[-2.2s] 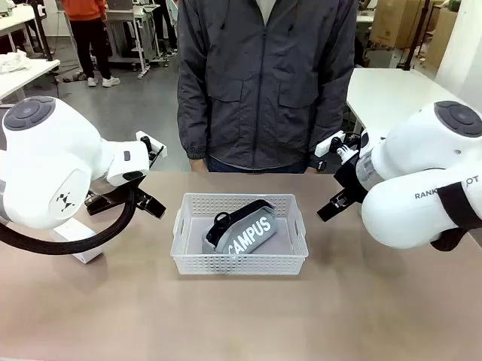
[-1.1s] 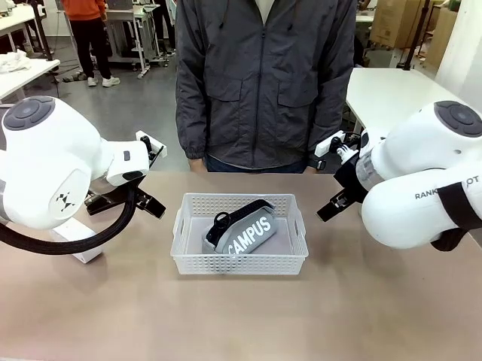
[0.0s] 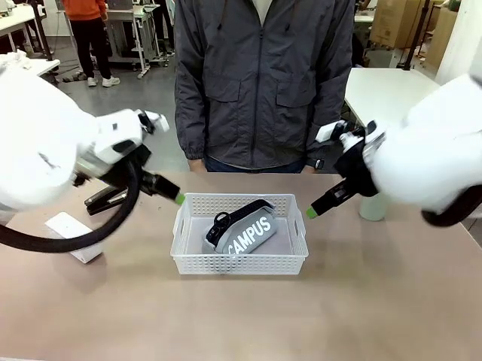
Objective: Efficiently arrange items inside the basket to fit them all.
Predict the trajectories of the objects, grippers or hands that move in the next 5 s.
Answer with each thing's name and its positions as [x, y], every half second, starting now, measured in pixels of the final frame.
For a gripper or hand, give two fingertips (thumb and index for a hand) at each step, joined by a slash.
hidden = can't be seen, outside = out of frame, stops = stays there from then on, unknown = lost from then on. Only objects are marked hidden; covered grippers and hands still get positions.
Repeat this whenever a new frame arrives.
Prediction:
gray CAMPUS pencil pouch: [241, 229] [241, 229] [241, 230] [252, 230] [278, 229] stops
hand on the left: [208, 179]/[203, 190] [221, 169]/[219, 182] [233, 186]/[225, 202] [250, 222]/[236, 242] [286, 216]/[288, 237] [263, 185]/[264, 199] [226, 175]/[224, 186] [186, 179]/[180, 190] [177, 181]/[172, 191] [185, 181]/[180, 191] [197, 180]/[192, 190]
hand on the right: [298, 181]/[300, 192] [282, 164]/[280, 177] [264, 167]/[261, 184] [258, 198]/[263, 214] [276, 199]/[285, 206] [275, 174]/[286, 184] [278, 172]/[285, 183] [270, 178]/[273, 189] [269, 181]/[272, 191] [278, 181]/[282, 192] [289, 180]/[292, 191]
robot's left gripper: [181, 197]/[155, 188] [131, 123]/[111, 140] [4, 83]/[10, 123] outside outside outside outside outside outside [32, 201]/[5, 222] [61, 230]/[25, 240]
robot's right gripper: [332, 200]/[309, 212] [387, 169]/[384, 150] outside outside outside outside stops

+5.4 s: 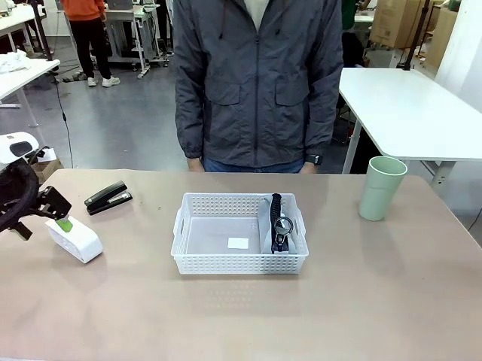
robot's left gripper: [67, 229]/[30, 236] [71, 225]/[34, 232] [73, 231]/[38, 235] [66, 247]/[56, 231] [58, 236]/[72, 205] [23, 258]/[63, 232] [18, 258]/[60, 233] [55, 204]/[87, 178] [53, 216]/[85, 190] [51, 233]/[89, 208] [40, 226]/[80, 202]

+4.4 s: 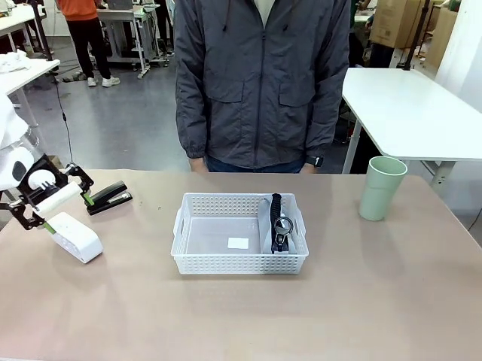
white rounded rectangular device: [74, 238] [74, 238] [74, 238] [74, 238] [74, 238] [74, 238] [73, 236] [61, 216] [32, 166] [37, 163] [116, 165]
robot's left gripper: [53, 231]/[89, 205] [42, 225]/[82, 201] [40, 236]/[80, 212] [46, 246]/[84, 223] [52, 249]/[88, 227] [64, 248]/[81, 238] [73, 242]/[76, 239] [49, 229]/[68, 216] [27, 172]/[37, 166] [25, 174]/[46, 161] [99, 177]/[117, 163]

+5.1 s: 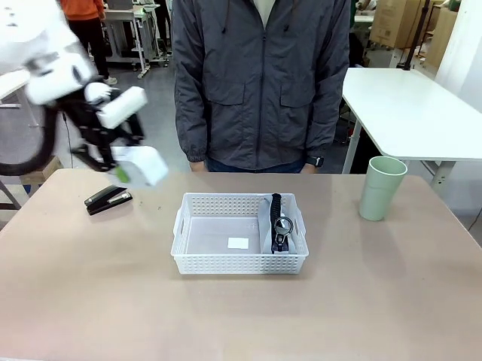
white rounded rectangular device: [136, 166] [207, 183] [219, 214] [222, 228] [222, 236] [223, 237] [221, 237] [221, 237] [225, 236] [234, 234] [244, 233]
hand on the left: [209, 180]/[204, 191] [209, 180]/[204, 191] outside outside outside outside outside [228, 165]/[226, 175] [234, 166]/[232, 177] [240, 180]/[238, 191] [247, 194]/[244, 205]
hand on the right: [298, 180]/[301, 191] [298, 180]/[301, 191] [298, 180]/[301, 190] [297, 179]/[300, 190] [296, 178]/[299, 189] [294, 177]/[297, 188] [285, 174]/[289, 185] [262, 165]/[264, 176] [245, 167]/[244, 183] [239, 187]/[242, 206] [232, 206]/[240, 229]
robot's left gripper: [121, 179]/[138, 165] [197, 194]/[211, 182] [211, 221]/[226, 212] [215, 236]/[230, 227] [213, 250]/[227, 239] [213, 248]/[231, 233] [207, 233]/[231, 210] [146, 178]/[171, 149] [16, 194]/[48, 161] outside outside

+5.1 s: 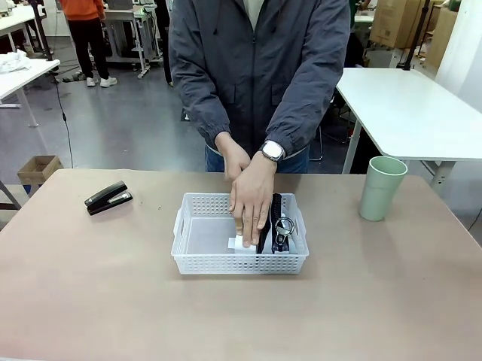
hand on the left: [248, 196]/[246, 208] [237, 188]/[234, 200] [226, 180]/[222, 192] [215, 174]/[210, 185] [205, 175]/[200, 186] [195, 176]/[190, 187] [199, 177]/[194, 187] [212, 176]/[207, 187] [221, 175]/[216, 186] [219, 174]/[214, 186] [211, 176]/[206, 187]
hand on the right: [231, 210]/[240, 234] [257, 199]/[263, 218] [283, 188]/[287, 203] [302, 179]/[305, 190] [293, 179]/[296, 190] [284, 179]/[287, 190] [288, 180]/[291, 191] [301, 181]/[303, 191] [313, 182]/[315, 192] [312, 183]/[314, 193] [301, 182]/[303, 192]
robot's left gripper: outside outside outside outside outside [15, 156]/[25, 169] [67, 173]/[57, 182] [84, 193]/[59, 196] [101, 195]/[71, 190] [106, 174]/[75, 170] [108, 171]/[77, 168]

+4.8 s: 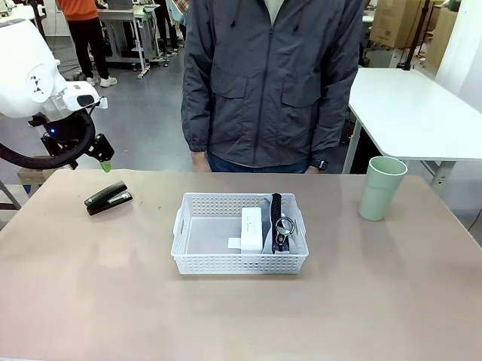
black stapler: [108, 198] [108, 198] [108, 198] [108, 198] [108, 198] [108, 198] [108, 198] [107, 197] [106, 196] [105, 187] [87, 158]
robot's left gripper: [108, 170]/[77, 167] [108, 172]/[79, 167] [106, 183]/[93, 168] [100, 187]/[94, 170] [103, 191]/[97, 174] [113, 212]/[108, 195] [109, 212]/[105, 195] [108, 206]/[107, 202] [107, 205]/[104, 199] [107, 194]/[104, 187] [88, 169]/[86, 163]

